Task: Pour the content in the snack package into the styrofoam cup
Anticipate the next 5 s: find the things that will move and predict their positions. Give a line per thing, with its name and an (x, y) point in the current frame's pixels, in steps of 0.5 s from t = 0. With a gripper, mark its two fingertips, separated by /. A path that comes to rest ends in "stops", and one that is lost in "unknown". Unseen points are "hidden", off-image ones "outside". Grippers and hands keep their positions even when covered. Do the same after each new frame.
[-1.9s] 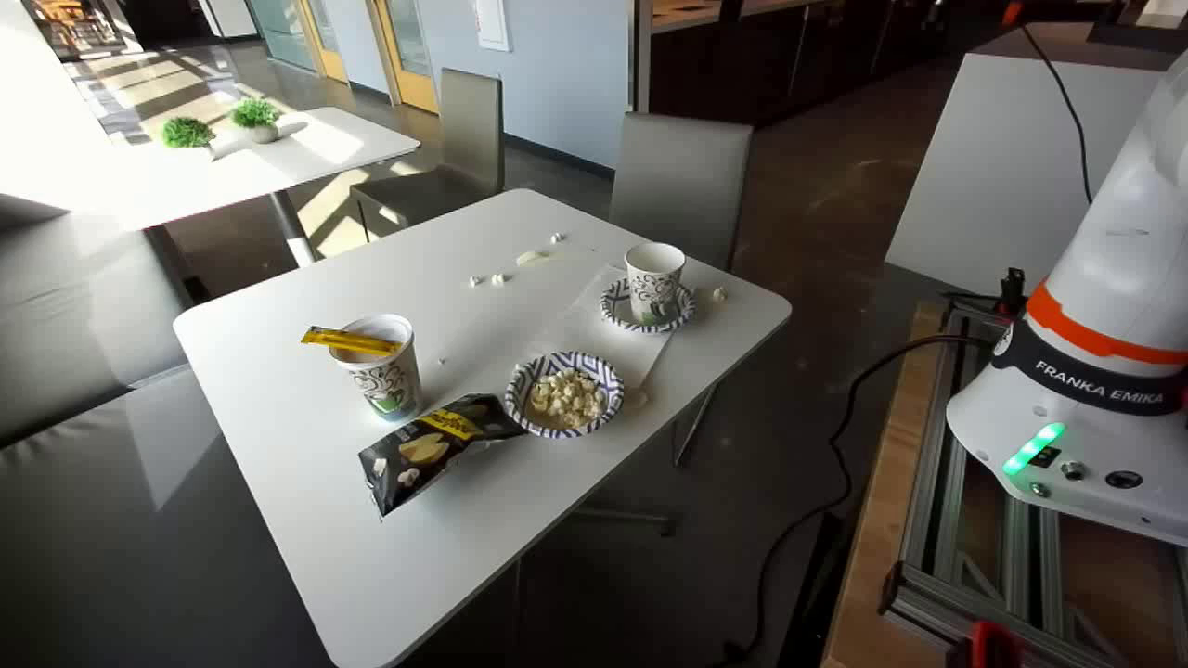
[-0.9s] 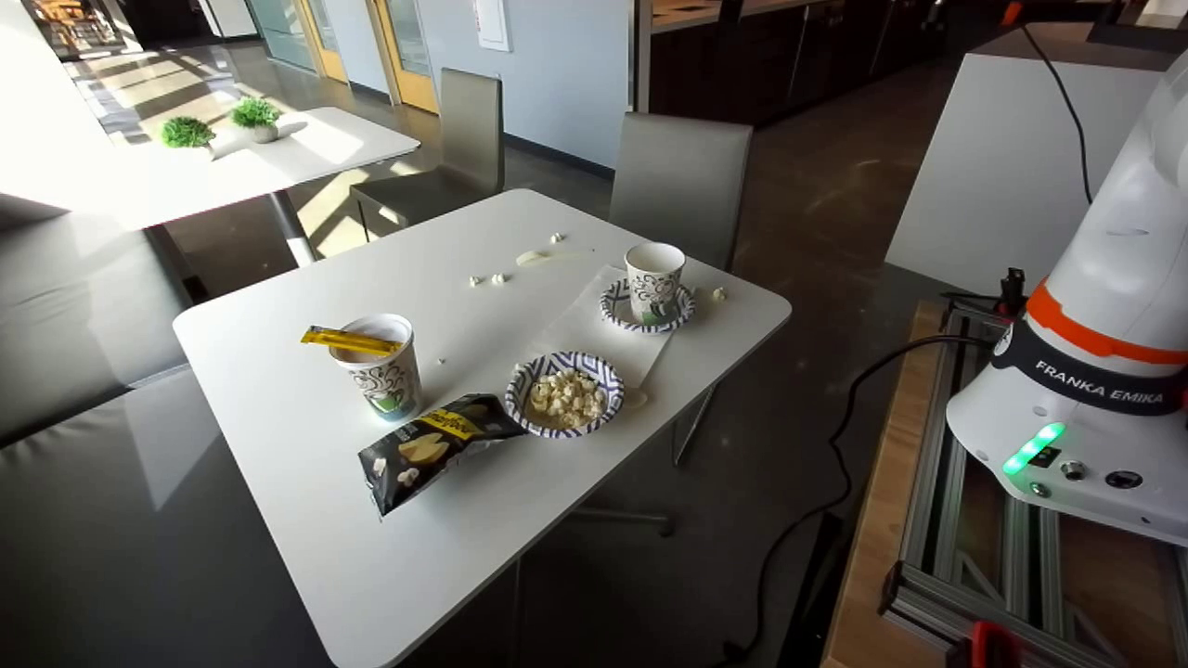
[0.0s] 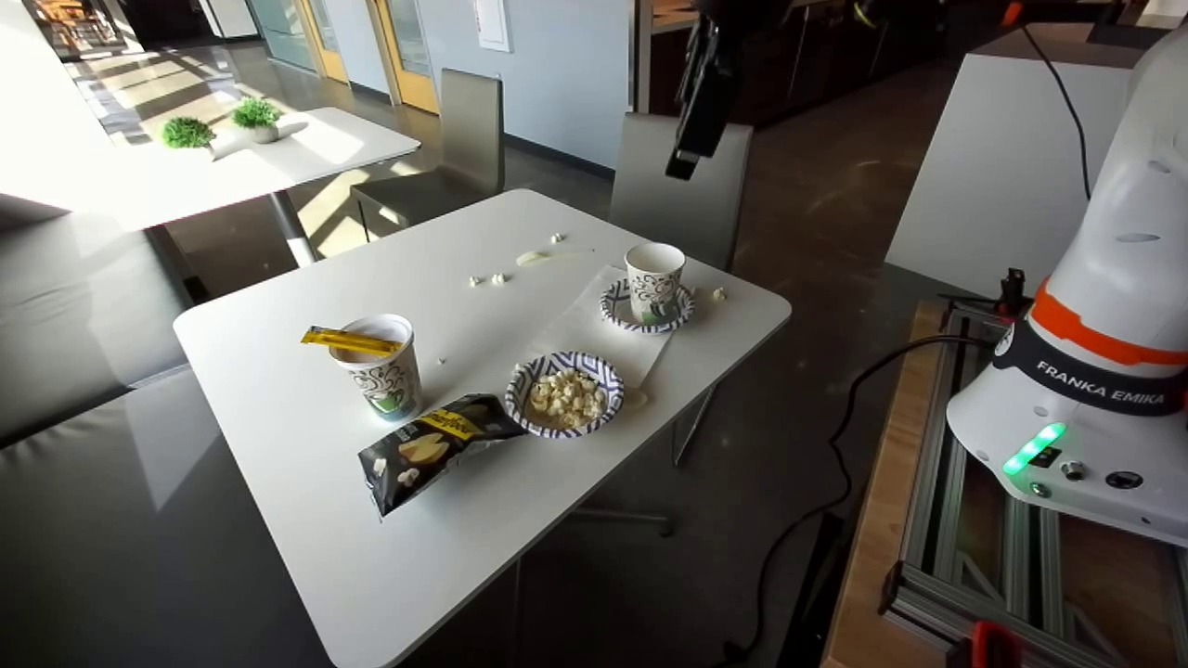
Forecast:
black snack bag: (433, 447) (433, 447) (433, 447) (433, 447) (433, 447) (433, 447) (433, 447) (433, 447) (433, 447) (428, 440) (412, 387)
gripper: (680, 111)/(673, 174) (562, 238)/(582, 327) (544, 238)/(567, 327) (544, 246)/(569, 335) (548, 327)/(585, 419) (525, 370)/(562, 462) (484, 432)/(517, 517) (416, 431)/(445, 510) (410, 444)/(426, 479) (412, 457)/(413, 458) (374, 391)/(375, 392)

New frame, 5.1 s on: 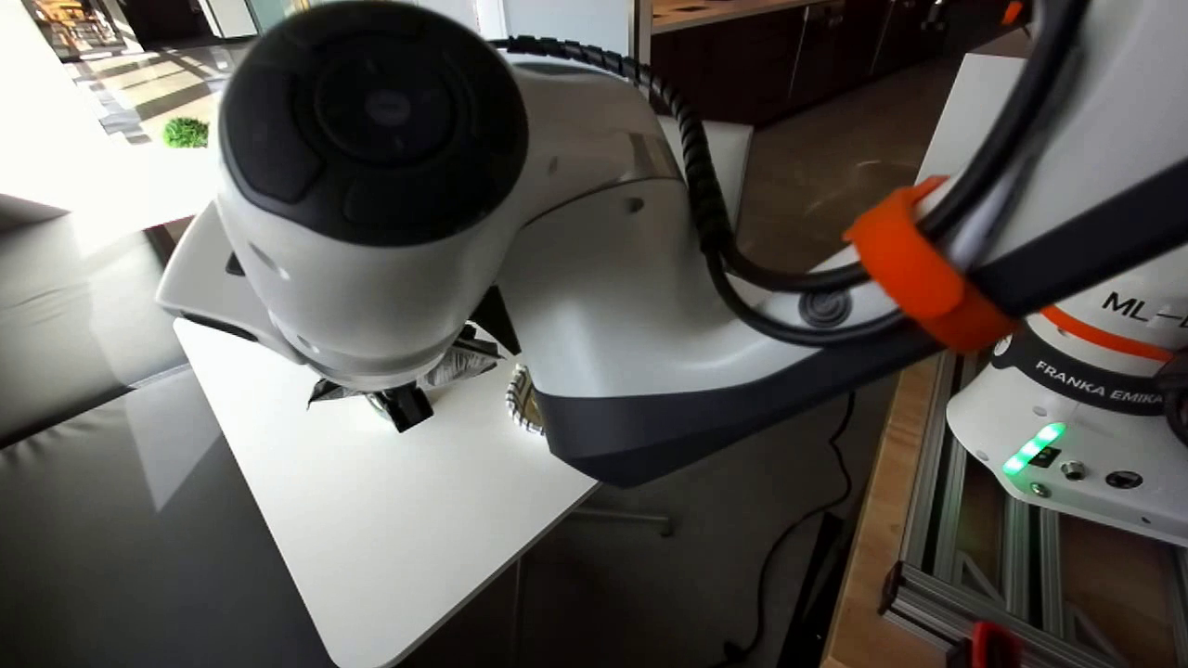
black snack bag: (407, 367) (433, 251) (484, 176) (568, 178) (587, 228) (588, 230) (588, 228) (584, 210) (585, 203) (585, 207) (580, 195)
gripper: (373, 371)/(373, 371) (406, 252)/(407, 252) (452, 173)/(452, 174) (538, 178)/(538, 179) (559, 221)/(560, 222) (561, 222)/(561, 223) (560, 222)/(560, 223) (557, 200)/(557, 200) (560, 193)/(561, 193) (561, 196)/(562, 197) (557, 177)/(558, 178)

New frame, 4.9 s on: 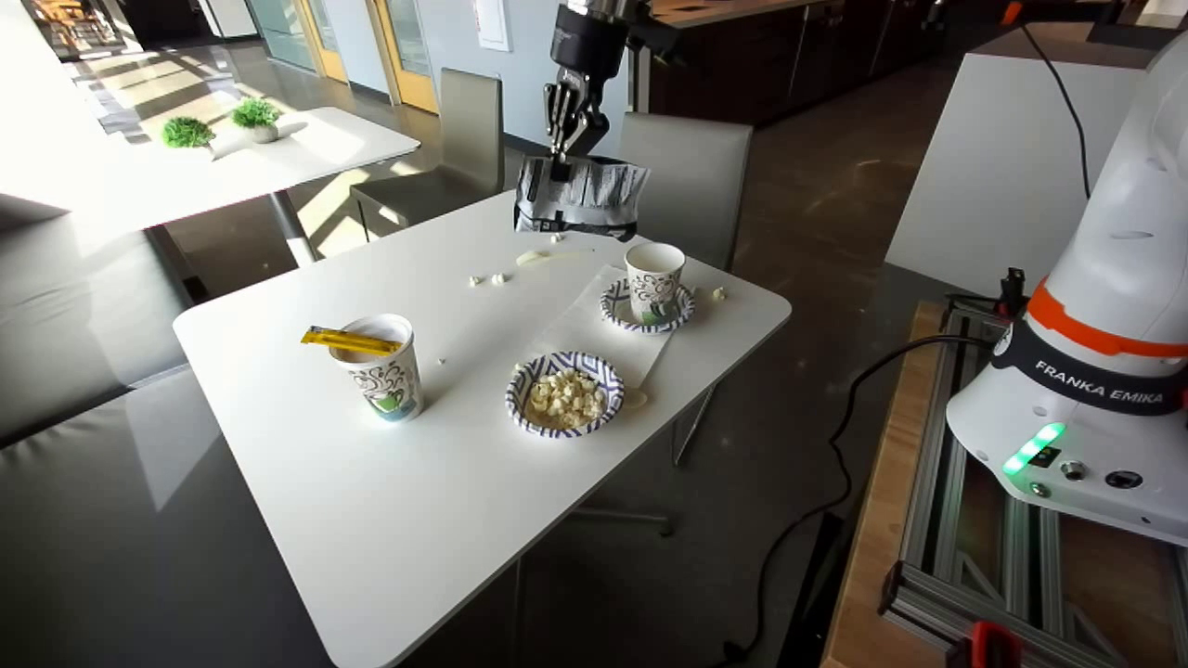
black snack bag: (579, 197) (585, 182) (592, 178) (595, 177) (596, 176) (597, 172) (610, 165) (626, 158) (604, 161) (597, 156) (616, 164)
gripper: (557, 180)/(557, 180) (566, 161)/(566, 161) (575, 158)/(576, 159) (580, 158)/(580, 158) (580, 157)/(581, 157) (580, 155)/(580, 155) (595, 143)/(596, 143) (612, 129)/(612, 129) (592, 133)/(592, 133) (587, 128)/(587, 128) (608, 138)/(608, 138)

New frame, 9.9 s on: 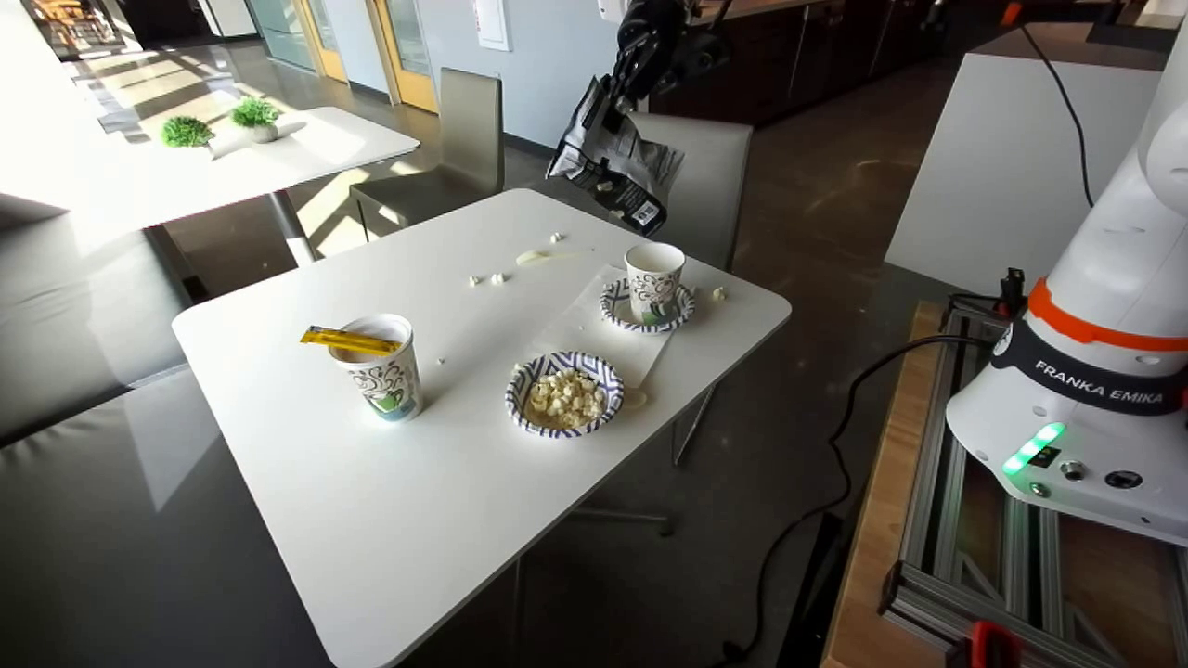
black snack bag: (614, 160) (618, 156) (611, 160) (619, 165) (623, 170) (621, 174) (621, 179) (625, 186) (632, 190) (640, 194) (630, 199)
gripper: (607, 131)/(608, 131) (614, 125)/(615, 125) (606, 136)/(607, 136) (611, 140)/(612, 140) (615, 141)/(616, 141) (620, 145)/(621, 145) (612, 147)/(613, 147) (617, 156)/(617, 156) (623, 163)/(624, 163) (636, 164)/(636, 164) (626, 169)/(626, 169)

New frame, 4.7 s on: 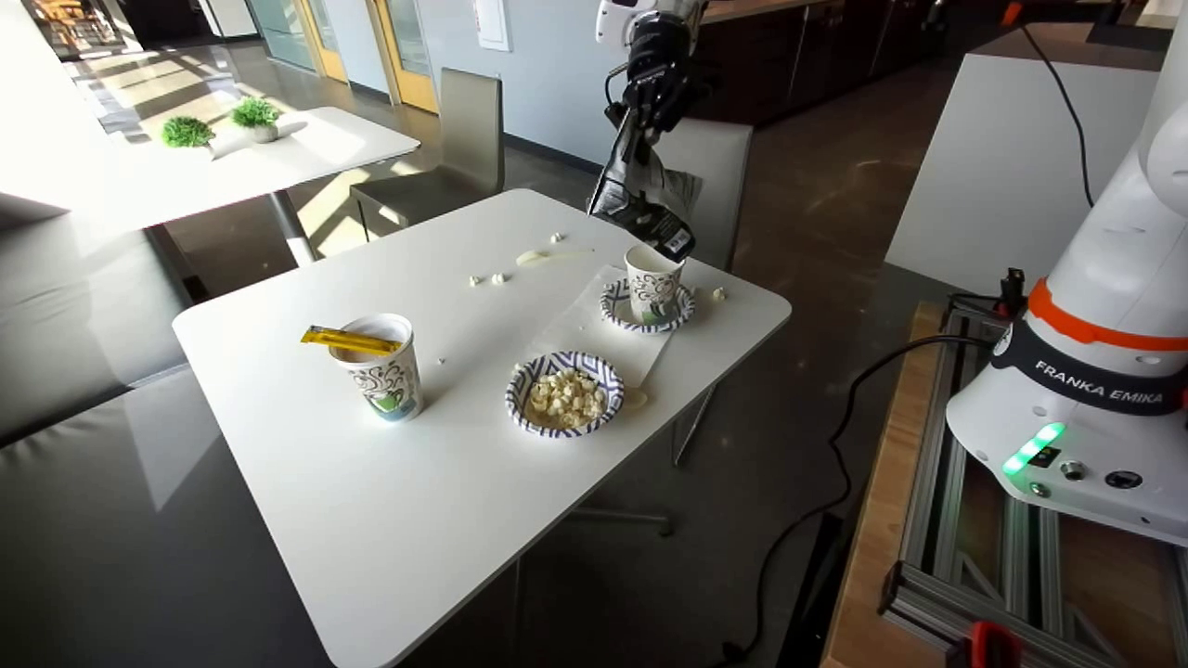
black snack bag: (642, 195) (624, 201) (612, 206) (620, 198) (614, 184) (582, 211) (587, 245) (585, 250) (581, 270) (575, 291) (536, 308)
gripper: (637, 163)/(638, 163) (620, 171)/(621, 171) (599, 188)/(600, 188) (614, 180)/(614, 180) (598, 165)/(599, 166) (559, 195)/(560, 196) (585, 234)/(586, 235) (579, 216)/(579, 216) (571, 213)/(571, 213) (563, 288)/(563, 289) (517, 313)/(518, 314)

